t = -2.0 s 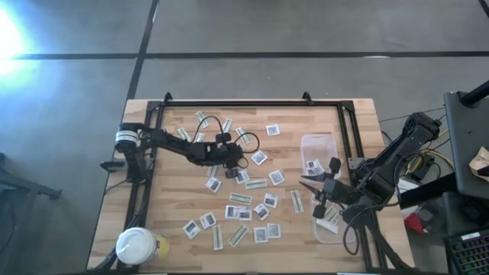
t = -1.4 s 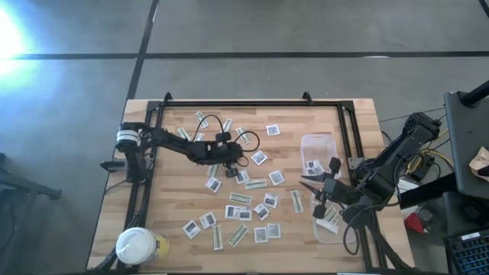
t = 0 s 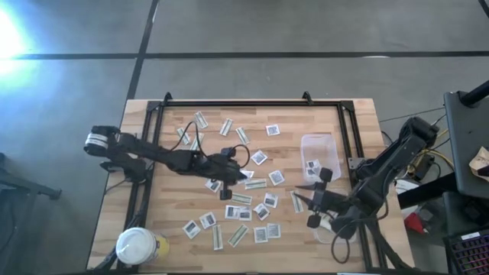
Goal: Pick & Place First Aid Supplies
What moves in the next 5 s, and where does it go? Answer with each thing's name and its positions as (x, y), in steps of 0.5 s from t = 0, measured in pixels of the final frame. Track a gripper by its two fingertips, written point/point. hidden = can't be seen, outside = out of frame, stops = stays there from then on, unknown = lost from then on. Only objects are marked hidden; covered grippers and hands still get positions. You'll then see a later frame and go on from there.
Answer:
square white wipe packet: (246, 175) (254, 184) (256, 189) (257, 190) (258, 191) (259, 191) (265, 190) (276, 189) hidden hidden hidden
robot's left gripper: (246, 178)/(246, 178) (252, 187)/(252, 187) (253, 193)/(253, 193) (254, 193)/(254, 193) (255, 193)/(255, 193) (255, 189)/(255, 189) (255, 184)/(254, 190) (241, 161)/(243, 169) (232, 158)/(233, 165) (222, 154)/(224, 161) (217, 154)/(219, 161)
robot's right gripper: (294, 193)/(296, 187) (282, 199)/(283, 193) (265, 197)/(265, 191) (261, 196)/(261, 190) (260, 193)/(260, 192) (262, 192)/(262, 192) (267, 191)/(267, 191) (276, 187)/(276, 187) (295, 164)/(295, 164) (316, 144)/(316, 144) (323, 153)/(323, 153)

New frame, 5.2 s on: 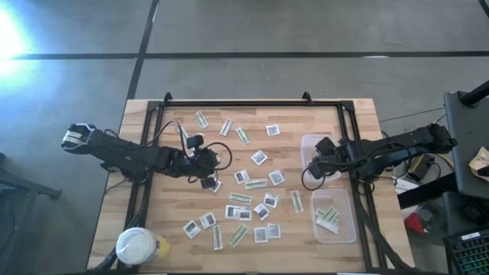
robot's left gripper: (217, 154)/(219, 161) (213, 154)/(215, 161) (211, 158)/(213, 164) (207, 154)/(210, 162) (196, 145)/(199, 154) (197, 164)/(198, 173) (209, 198)/(207, 208) (211, 216)/(209, 227) (211, 230)/(209, 241) (218, 235)/(216, 247) (222, 245)/(220, 257)
robot's right gripper: (322, 156)/(322, 156) (314, 162)/(314, 162) (314, 163)/(315, 162) (310, 166)/(314, 162) (304, 169)/(307, 165) (306, 174)/(308, 171) (306, 172)/(307, 170) stops

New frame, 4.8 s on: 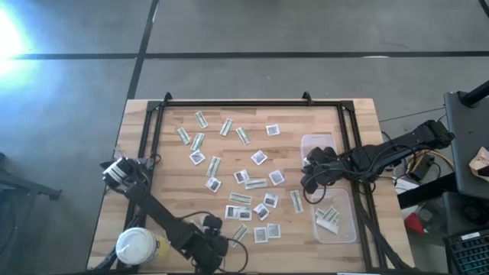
wrapped adhesive bandage: hidden (218, 237) (218, 237) (218, 237) (218, 236) (218, 236) (220, 237) (222, 240) (226, 242) (238, 236) (249, 236)
robot's left gripper: (220, 243)/(218, 254) (222, 248)/(221, 260) (221, 248)/(220, 260) (218, 240)/(218, 251) (216, 241)/(216, 247) (216, 244)/(216, 244) (217, 246)/(217, 246) (220, 247)/(220, 247) (221, 245)/(221, 245) (235, 236)/(235, 236) (253, 237)/(253, 237)
robot's right gripper: (302, 171)/(304, 168) (302, 171)/(304, 169) (302, 171)/(304, 169) (302, 171)/(304, 169) (302, 171)/(304, 169) (302, 171)/(303, 170) (301, 183)/(302, 181) (298, 201)/(299, 199) (296, 219)/(295, 217) (298, 242)/(297, 239) (290, 254)/(288, 250)

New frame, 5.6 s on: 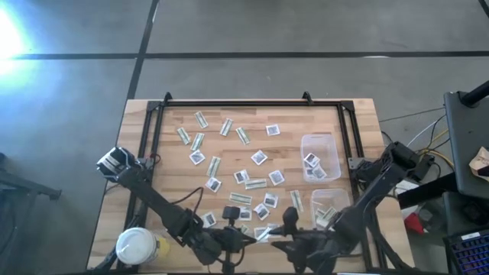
wrapped adhesive bandage: (262, 235) (268, 235) (271, 234) (280, 228) (289, 222) hidden (319, 205) hidden (323, 212) hidden hidden
robot's left gripper: (256, 240)/(256, 240) (259, 240)/(259, 240) (260, 236)/(260, 236) (260, 233)/(260, 234) (257, 223)/(257, 232) (253, 220)/(253, 229) (252, 220)/(252, 228) (252, 220)/(252, 228) (252, 220)/(252, 229) (251, 222)/(251, 231) (242, 220)/(243, 228)
robot's right gripper: (271, 242)/(269, 232) (270, 236)/(269, 229) (271, 234)/(271, 234) (278, 227)/(278, 227) (297, 215)/(297, 215) (313, 207)/(313, 207) (327, 206)/(327, 206) (336, 205)/(336, 205) (337, 211)/(337, 211) (332, 219)/(332, 219) (335, 220)/(336, 216)

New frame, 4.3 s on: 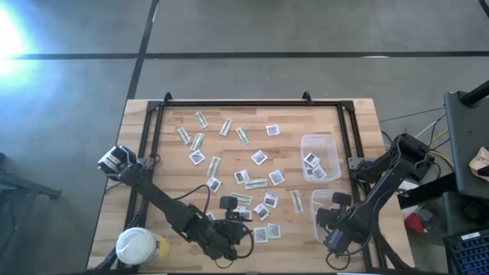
robot's left gripper: (252, 220)/(252, 229) (246, 223)/(246, 231) (237, 216)/(238, 224) (238, 205)/(239, 217) (254, 205)/(251, 217) (252, 202)/(250, 213) (251, 200)/(250, 211) (252, 202)/(251, 213) (249, 205)/(249, 211) (248, 209)/(248, 209) (251, 212)/(251, 212)
robot's right gripper: (332, 220)/(332, 220) (334, 220)/(335, 218) (333, 226)/(334, 220) (328, 225)/(329, 221) (329, 223)/(329, 220) (326, 222)/(327, 218) (325, 221)/(326, 217) (325, 220)/(326, 217) (325, 221)/(326, 217) (325, 221)/(326, 218) (320, 230)/(320, 228)

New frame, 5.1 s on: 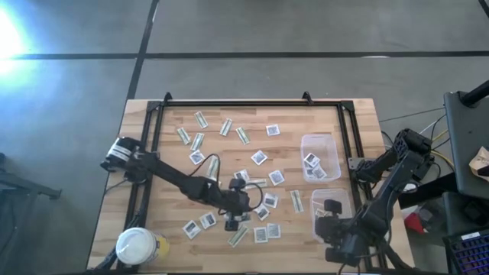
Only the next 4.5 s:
square white wipe packet: (243, 215) (258, 209) (266, 201) (267, 201) (268, 201) (268, 200) (268, 199) (269, 198) stops
robot's left gripper: (251, 210)/(251, 211) (261, 201)/(261, 201) (266, 192)/(266, 192) (268, 195)/(268, 195) (268, 195)/(268, 195) (268, 195)/(268, 195) (268, 194)/(268, 194) (268, 194)/(268, 195) (266, 190)/(267, 196) (263, 187)/(265, 197)
robot's right gripper: (317, 233)/(317, 231) (303, 230)/(303, 228) (293, 214)/(293, 211) (282, 206)/(285, 199) (277, 211)/(280, 202) (272, 205)/(276, 196) (272, 200)/(274, 196) (273, 200)/(273, 200) (274, 201)/(274, 201) (281, 200)/(281, 200)

